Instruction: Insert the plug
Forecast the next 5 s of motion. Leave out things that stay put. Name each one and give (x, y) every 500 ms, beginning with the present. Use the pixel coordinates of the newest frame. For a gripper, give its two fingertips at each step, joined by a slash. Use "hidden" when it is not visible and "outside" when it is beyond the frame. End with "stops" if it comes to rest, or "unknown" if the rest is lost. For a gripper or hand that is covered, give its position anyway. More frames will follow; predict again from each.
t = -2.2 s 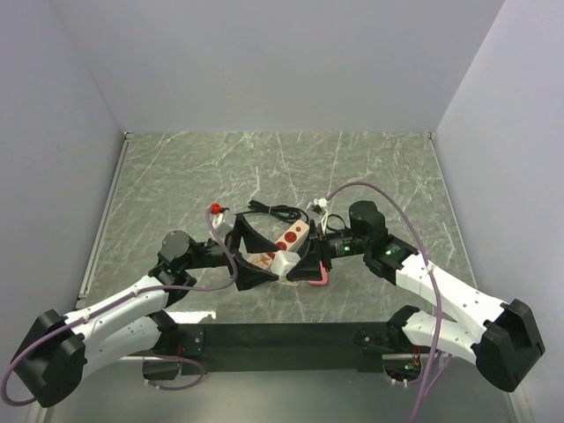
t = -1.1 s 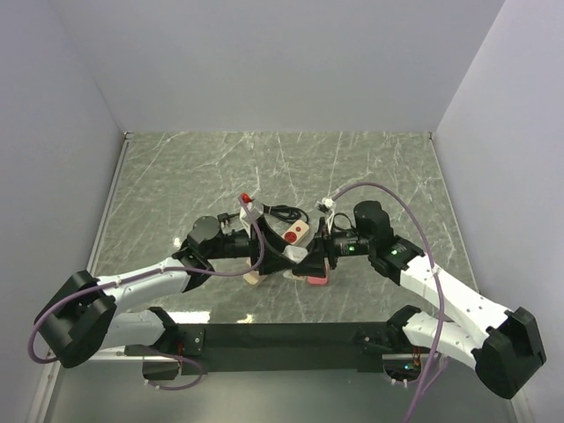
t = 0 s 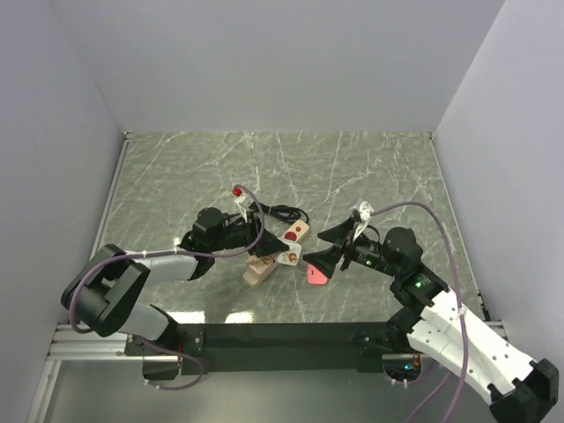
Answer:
white cube adapter: (289, 253) (291, 256) (290, 258) (287, 259) (290, 249) (299, 230) (301, 222) (296, 225) (297, 223) (297, 226) (291, 237)
robot's left gripper: (282, 242)/(288, 246) (286, 242)/(290, 247) (286, 248)/(290, 253) (288, 252)/(291, 257) (289, 252)/(293, 258) (259, 221)/(271, 237) (242, 234)/(259, 246) (243, 237)/(260, 250) (247, 239)/(264, 254) (253, 249)/(271, 263) (256, 244)/(273, 262)
robot's right gripper: (302, 255)/(316, 235) (285, 268)/(304, 242) (283, 271)/(301, 243) (283, 274)/(299, 247) (281, 272)/(294, 249) (299, 234)/(318, 219) (296, 231)/(309, 219) (292, 226)/(300, 219) (293, 223)/(304, 217) (297, 221)/(311, 216) (287, 243)/(298, 232)

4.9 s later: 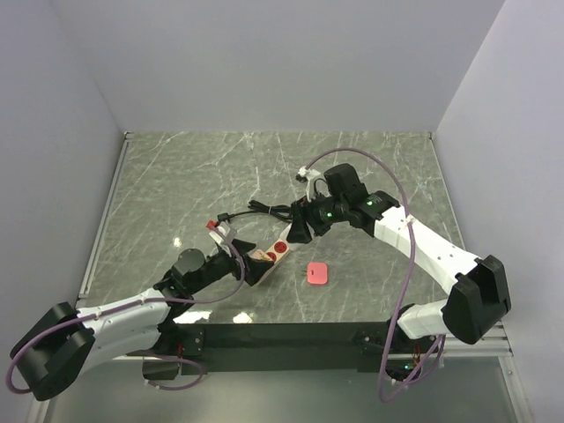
white cube adapter: (292, 233) (286, 264) (283, 277) (282, 280) (283, 277) (282, 269) (277, 252) (272, 241) (271, 241) (276, 237) (287, 228)
robot's left gripper: (255, 245)/(273, 261) (267, 256)/(273, 286) (276, 268)/(277, 300) (282, 267)/(284, 293) (287, 272)/(288, 292) (284, 267)/(286, 287) (274, 246)/(283, 263) (268, 238)/(280, 253) (268, 239)/(281, 254) (266, 237)/(284, 256) (266, 236)/(286, 258)
robot's right gripper: (288, 238)/(301, 229) (284, 272)/(288, 257) (283, 290)/(282, 272) (282, 291)/(281, 273) (283, 290)/(284, 272) (281, 275)/(286, 250) (275, 248)/(293, 232) (266, 239)/(290, 225) (263, 247)/(284, 235) (265, 248)/(282, 237) (282, 226)/(299, 217)

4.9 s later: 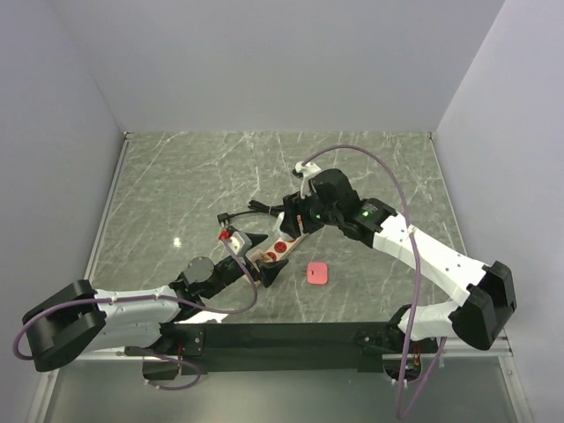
white cube adapter: (287, 226) (285, 233) (280, 236) (282, 238) (282, 237) (279, 238) stops
robot's left gripper: (267, 236)/(287, 259) (247, 239)/(267, 247) (247, 246)/(261, 250) (249, 250)/(263, 254) stops
robot's right gripper: (281, 228)/(298, 218) (281, 238)/(295, 225) (273, 240)/(285, 226) (277, 246)/(289, 232) (276, 244)/(289, 231) (273, 244)/(286, 230) (275, 247)/(287, 233) (272, 246)/(286, 233) (270, 245)/(284, 233) (272, 248)/(288, 238) (271, 250)/(288, 241)

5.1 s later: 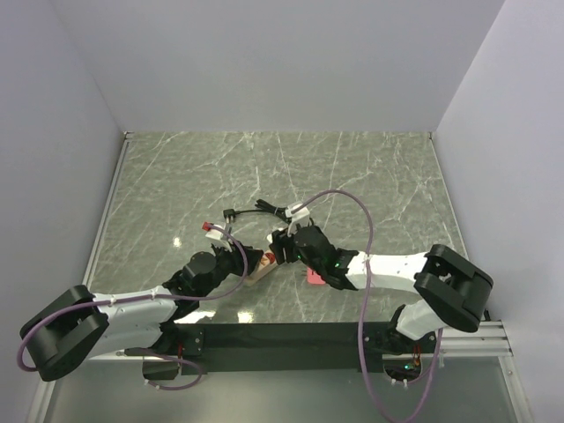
white cube adapter: (277, 241) (278, 242) (277, 245) (273, 254) hidden hidden (271, 256) stops
beige power strip with red sockets: (276, 256) (275, 257) (273, 259) (267, 263) stops
robot's left gripper: (252, 248)/(262, 251) (251, 246)/(260, 249) (250, 243)/(259, 245) (246, 242)/(255, 244) (245, 243)/(254, 245) (247, 246)/(256, 249) (244, 241)/(259, 246) (238, 231)/(261, 236) stops
robot's right gripper: (271, 250)/(288, 242) (271, 254)/(289, 248) (268, 256)/(287, 252) (262, 265)/(282, 262) (262, 265)/(282, 260) (267, 275)/(292, 266) (273, 255)/(300, 246) (304, 266)/(332, 262) (306, 274)/(332, 271) (305, 275)/(328, 272) (304, 281)/(326, 278)

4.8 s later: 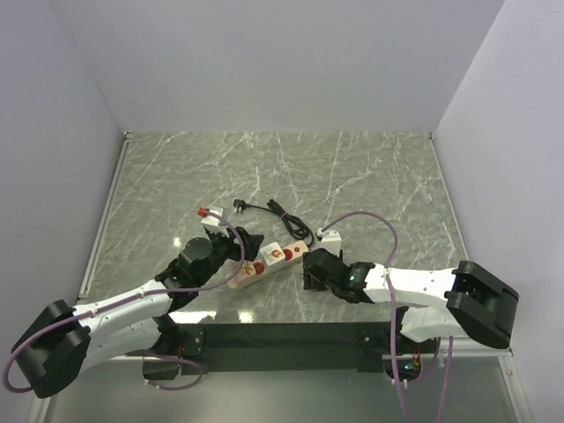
pink square plug: hidden (314, 282) (314, 282) (314, 282) (313, 283) hidden (309, 265) (296, 259) (289, 258) stops
robot's left gripper: (240, 229)/(262, 235) (240, 227)/(262, 233) (240, 227)/(262, 233) (241, 228)/(263, 234) (241, 227)/(262, 233) (244, 229)/(265, 237) (267, 242)/(279, 257) (277, 253)/(285, 266) (282, 256)/(288, 266) (287, 260)/(289, 264) (287, 257)/(288, 260)
robot's right gripper: (305, 277)/(324, 275) (302, 285)/(326, 280) (301, 287)/(327, 281) (302, 285)/(328, 278) (302, 288)/(327, 280) (306, 288)/(323, 282) (301, 275)/(319, 267) (289, 270)/(307, 259) (282, 273)/(298, 260) (283, 274)/(299, 260) (284, 275)/(307, 255)

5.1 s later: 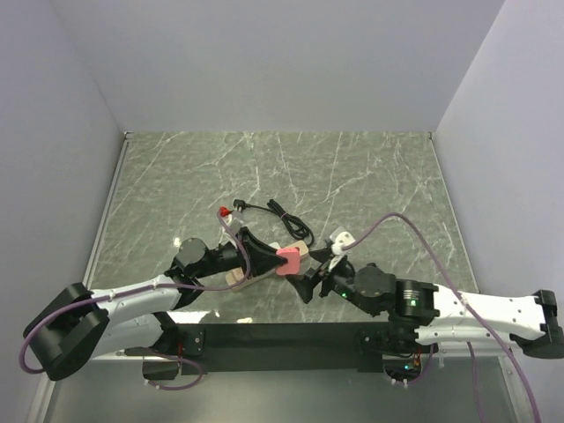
pink square plug: (287, 262) (282, 270) (278, 276) (279, 275) (291, 258) (302, 234) (303, 230) (308, 227) (308, 233) (308, 240) (309, 243)
robot's left gripper: (285, 255)/(286, 259) (279, 267)/(278, 272) (276, 269)/(275, 274) (275, 271)/(274, 276) (266, 243)/(271, 269) (232, 246)/(254, 249) (219, 257)/(241, 252) (220, 260)/(240, 251) (227, 256)/(247, 247) (231, 252)/(252, 244) (229, 235)/(250, 227)
robot's right gripper: (286, 274)/(308, 253) (290, 274)/(304, 254) (283, 281)/(288, 265) (282, 278)/(282, 274) (294, 264)/(296, 259) (305, 225)/(309, 223) (304, 229)/(308, 227) (310, 225)/(314, 224) (309, 233)/(313, 232) (307, 242)/(311, 241) (306, 248)/(311, 247)

